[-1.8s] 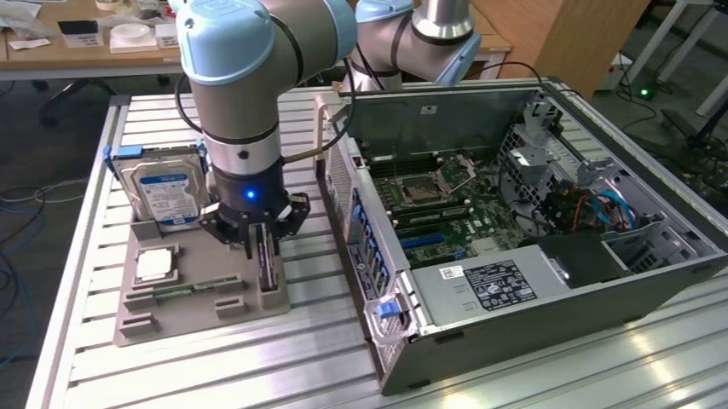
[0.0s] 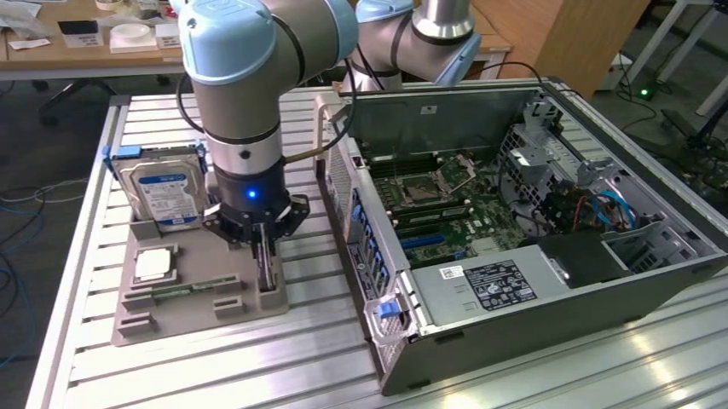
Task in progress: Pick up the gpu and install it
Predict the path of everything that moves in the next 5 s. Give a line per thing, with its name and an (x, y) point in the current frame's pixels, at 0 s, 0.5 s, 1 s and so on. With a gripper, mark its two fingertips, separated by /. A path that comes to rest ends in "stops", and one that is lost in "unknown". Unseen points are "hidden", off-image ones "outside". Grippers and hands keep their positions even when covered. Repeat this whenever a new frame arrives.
graphics card: (264, 250) (264, 247) (263, 245) (263, 242) (262, 237) (261, 233) (259, 228) (258, 221) (257, 215) (256, 208) (255, 202)
gripper: (270, 252)/(256, 254) (270, 252)/(256, 254) (269, 249)/(256, 251) (269, 243)/(255, 245) (268, 237)/(254, 238) (267, 232)/(253, 233) (267, 226)/(252, 228) (266, 219)/(251, 221) (265, 212)/(250, 213) (264, 202)/(248, 203) (264, 201)/(248, 203)

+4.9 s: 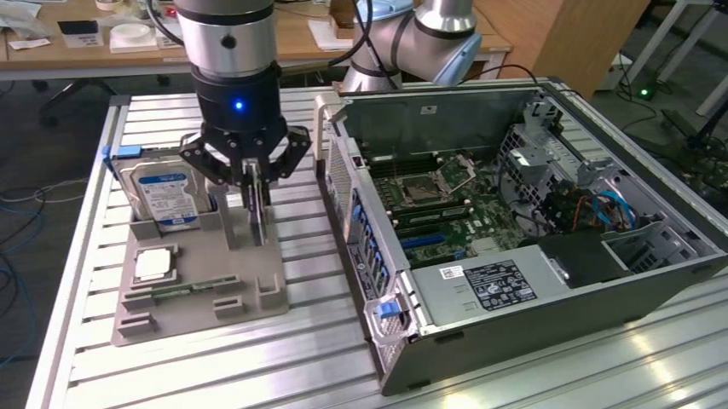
graphics card: (255, 202) (254, 200) (253, 197) (252, 191) (250, 181) (249, 171) (247, 161) (245, 148) (242, 134) (241, 123) (246, 118)
gripper: (264, 201)/(248, 203) (262, 201)/(246, 202) (261, 200)/(245, 201) (260, 194)/(244, 196) (259, 186)/(243, 188) (258, 176)/(241, 178) (257, 165)/(239, 166) (255, 152)/(237, 153) (254, 139)/(235, 140) (253, 128)/(234, 129) (252, 123)/(233, 123)

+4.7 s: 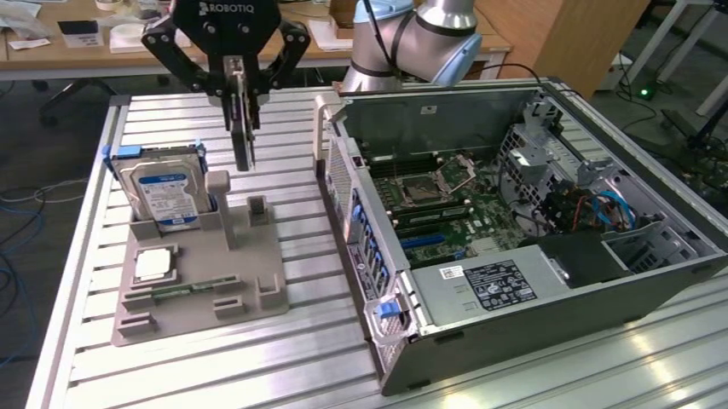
graphics card: (240, 118) (250, 117) (259, 116) (269, 115) (279, 114) (289, 113) (302, 112) (315, 112) (326, 111) (338, 110) (351, 110)
gripper: (252, 124)/(233, 125) (252, 123)/(233, 123) (263, 122)/(243, 122) (276, 121)/(258, 121) (287, 120)/(269, 121) (295, 119)/(277, 120) (307, 118)/(289, 119) (317, 117)/(300, 118) (329, 117)/(311, 117) (340, 116)/(323, 116) (352, 115)/(335, 116)

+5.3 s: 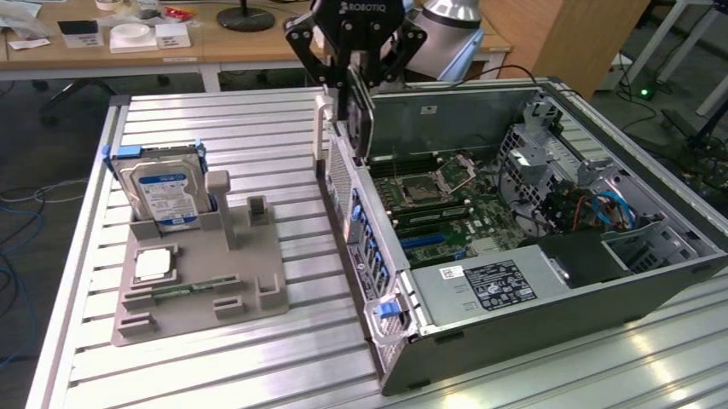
graphics card: (358, 109) (370, 108) (381, 108) (393, 107) (405, 107) (417, 105) (429, 105) (444, 105) (459, 103) (474, 103) (486, 102)
gripper: (357, 115)/(340, 115) (367, 114)/(350, 115) (377, 113)/(361, 114) (389, 112)/(373, 113) (399, 112)/(384, 112) (409, 111)/(393, 112) (420, 110)/(405, 111) (434, 109)/(419, 110) (449, 109)/(435, 109) (465, 108)/(451, 108) (479, 107)/(466, 107)

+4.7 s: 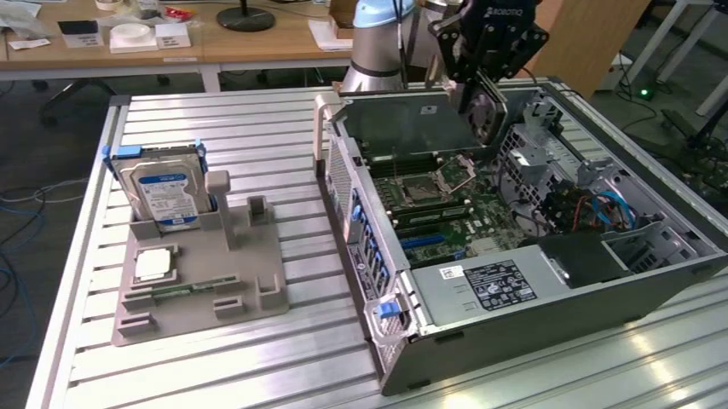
graphics card: (480, 102) (490, 102) (501, 102) (511, 101) stops
gripper: (471, 107)/(457, 108) (485, 106)/(472, 107) (499, 105)/(486, 106) (509, 105)/(496, 105) stops

